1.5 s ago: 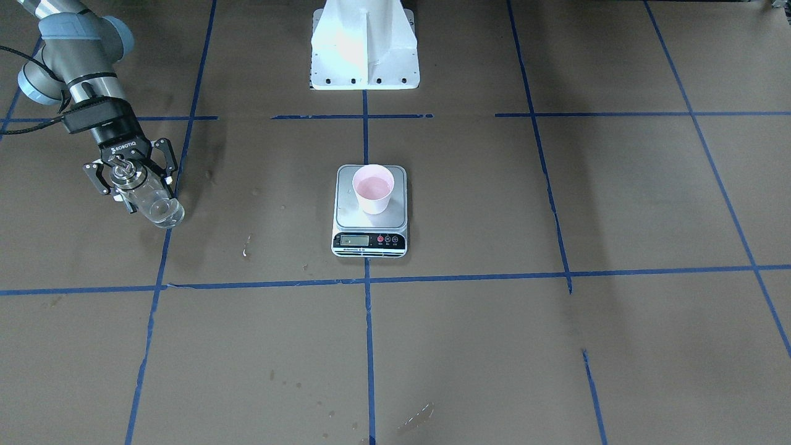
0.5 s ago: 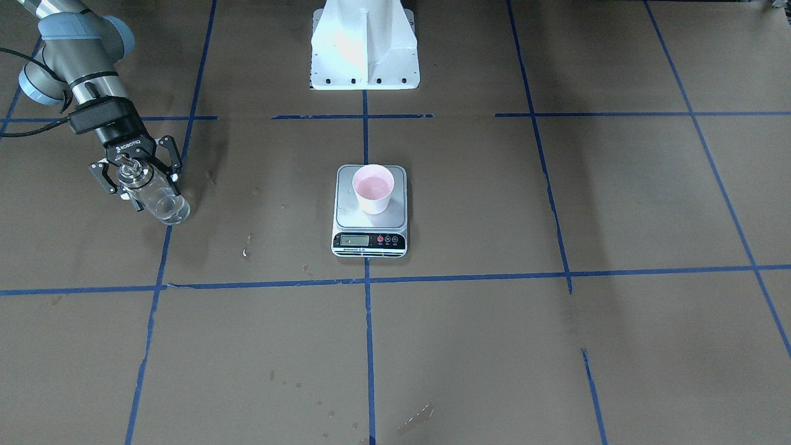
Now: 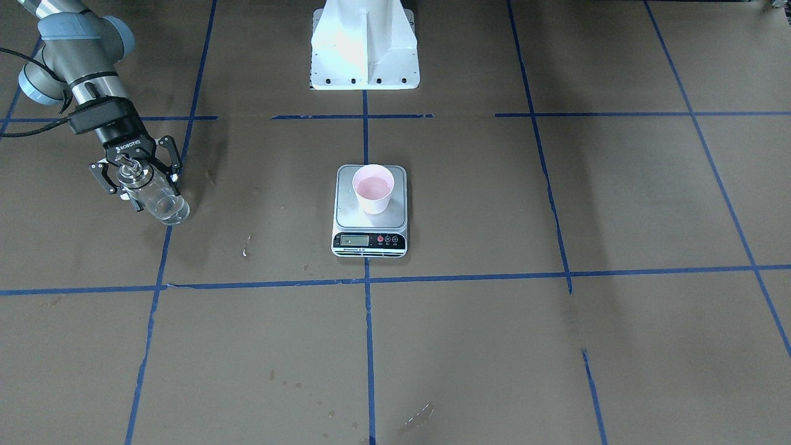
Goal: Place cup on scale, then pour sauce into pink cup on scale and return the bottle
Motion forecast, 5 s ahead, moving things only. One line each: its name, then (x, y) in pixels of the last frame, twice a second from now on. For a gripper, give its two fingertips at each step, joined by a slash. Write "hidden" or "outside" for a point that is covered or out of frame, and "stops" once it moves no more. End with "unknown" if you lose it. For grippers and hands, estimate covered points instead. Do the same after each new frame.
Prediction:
robot's right gripper: (179, 195)/(147, 209) (179, 195)/(146, 209) (180, 194)/(145, 209) (181, 192)/(142, 208) (182, 188)/(136, 207) (181, 185)/(135, 203) (176, 170)/(130, 190) (167, 155)/(123, 176) (168, 125)/(124, 145) (149, 91)/(101, 108) (120, 76)/(69, 94)

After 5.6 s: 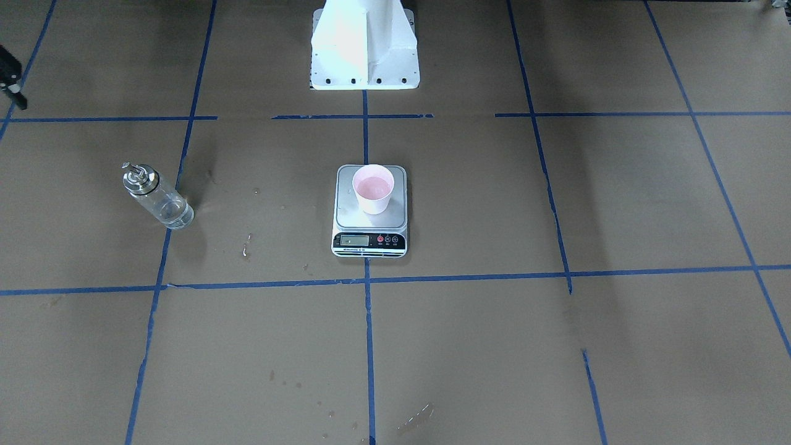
robot's right gripper: (21, 107)/outside outside outside outside outside outside outside outside outside stops

